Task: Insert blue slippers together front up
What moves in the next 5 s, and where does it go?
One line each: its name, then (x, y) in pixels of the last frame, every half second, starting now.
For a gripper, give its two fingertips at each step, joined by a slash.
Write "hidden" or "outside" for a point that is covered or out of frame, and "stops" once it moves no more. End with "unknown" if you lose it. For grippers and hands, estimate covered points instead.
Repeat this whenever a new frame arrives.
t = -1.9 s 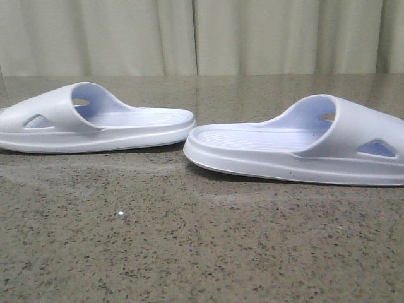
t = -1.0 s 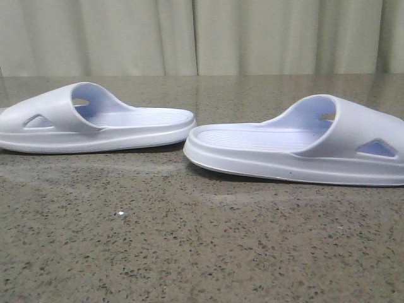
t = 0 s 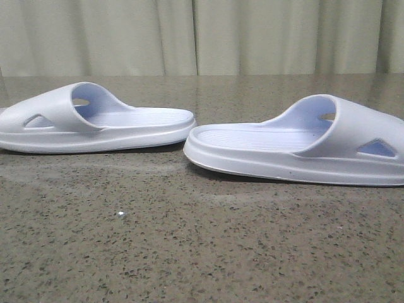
pale blue slipper: (92, 122) (92, 122) (92, 122) (92, 122) (92, 122) (92, 122) (92, 122) (92, 122) (92, 122) (96, 122) (102, 119)
left gripper: outside outside outside outside outside outside outside outside (15, 97)/(0, 142) (21, 103)/(1, 146) (17, 113)/(3, 143)

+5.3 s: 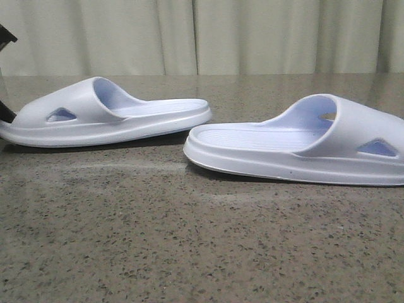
pale blue slipper: (104, 117) (100, 61) (119, 1) (127, 0) (129, 0) (131, 0) (134, 0) (136, 0) (137, 0) stops
pale blue slipper: (309, 146) (309, 146) (309, 146) (309, 146) (309, 146) (309, 146) (309, 146) (309, 146) (310, 143) (316, 127) (322, 110)
left gripper: (15, 119)/(4, 138) (5, 69)/(0, 90) outside outside outside outside outside outside outside outside outside

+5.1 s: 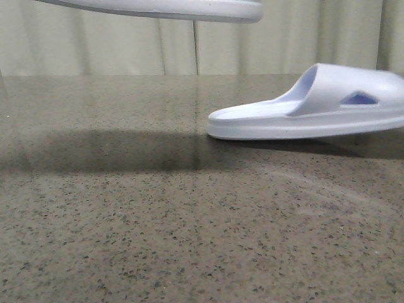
pale blue slipper: (140, 0) (140, 0) (158, 0) (175, 0) (187, 0) (184, 0) (185, 0) (179, 0) (165, 0) (153, 0) (180, 0)

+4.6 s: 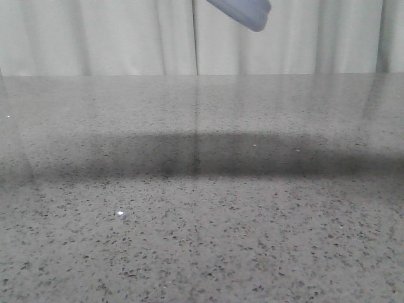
pale blue slipper: (157, 0) (174, 7) (143, 41) (138, 87) (141, 114) (141, 123) (142, 133) (143, 137) stops
pale blue slipper: hidden hidden (252, 37) (247, 68) (244, 97) (241, 104) (234, 105) (230, 104) stops
left gripper: outside outside outside (57, 63)/(39, 81) (59, 60)/(38, 89) outside outside outside outside outside outside

